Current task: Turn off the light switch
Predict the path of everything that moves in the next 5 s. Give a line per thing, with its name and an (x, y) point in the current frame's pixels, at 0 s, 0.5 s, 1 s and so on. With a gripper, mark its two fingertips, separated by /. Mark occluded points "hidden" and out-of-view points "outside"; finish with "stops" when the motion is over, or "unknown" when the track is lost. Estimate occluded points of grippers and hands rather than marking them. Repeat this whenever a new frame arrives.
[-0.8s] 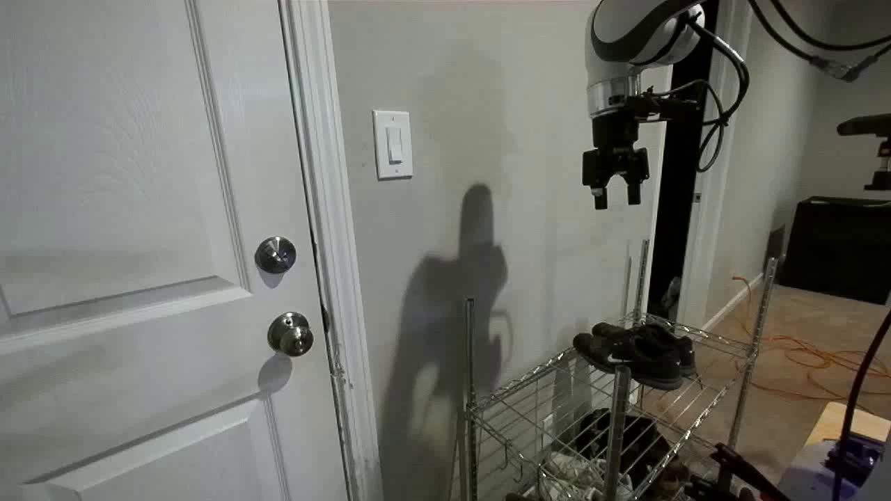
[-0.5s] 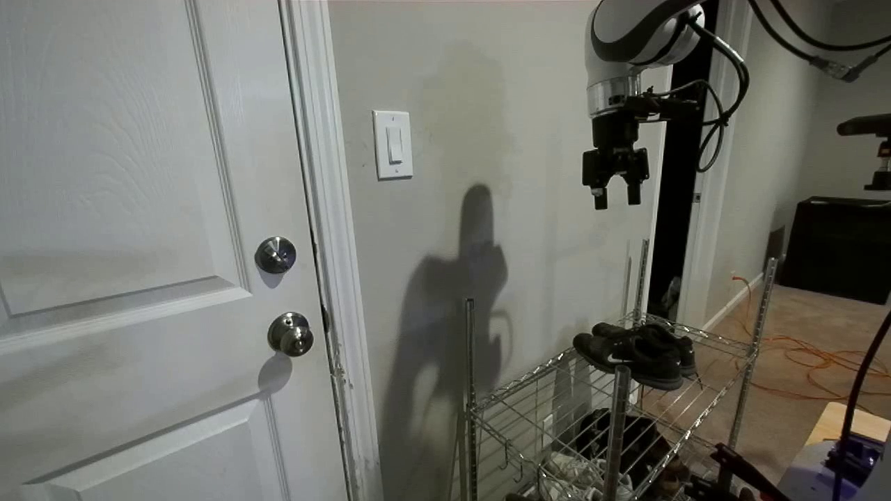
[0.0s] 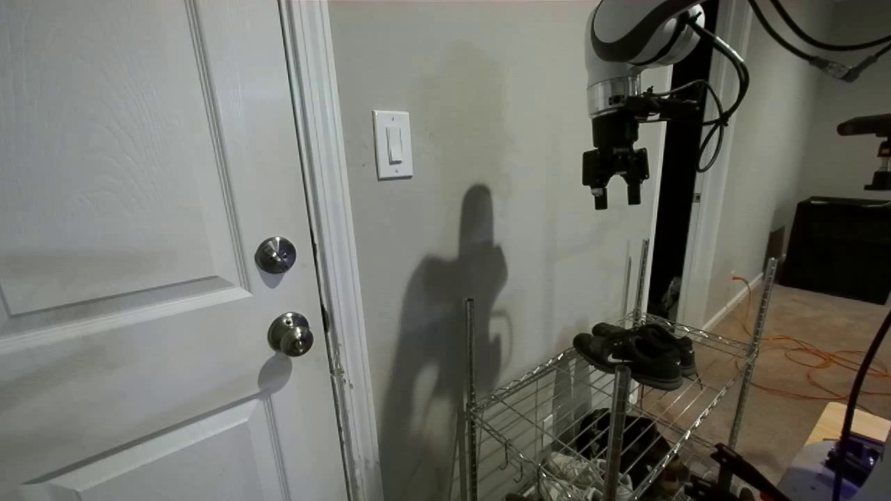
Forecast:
gripper: (635, 205)/(603, 210) (632, 204)/(601, 210) (557, 202)/(529, 210) (499, 192)/(471, 200) (498, 192)/(470, 200) (477, 189)/(448, 195) (444, 177)/(413, 180) (425, 174)/(407, 175) (412, 162)/(411, 162) (404, 152)/(404, 152) (400, 143)/(400, 143)

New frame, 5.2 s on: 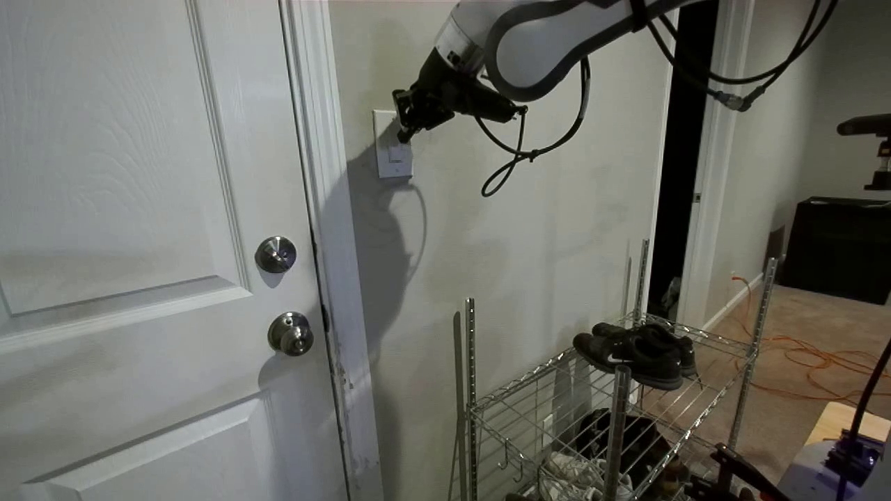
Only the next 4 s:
gripper: (402, 139)/(402, 139) (404, 139)/(403, 139) (404, 145)/(404, 145) (398, 123)/(397, 123) (408, 137)/(408, 137) (411, 150)/(410, 150) (406, 159)/(405, 159) (401, 162)/(401, 162) (397, 167)/(397, 167)

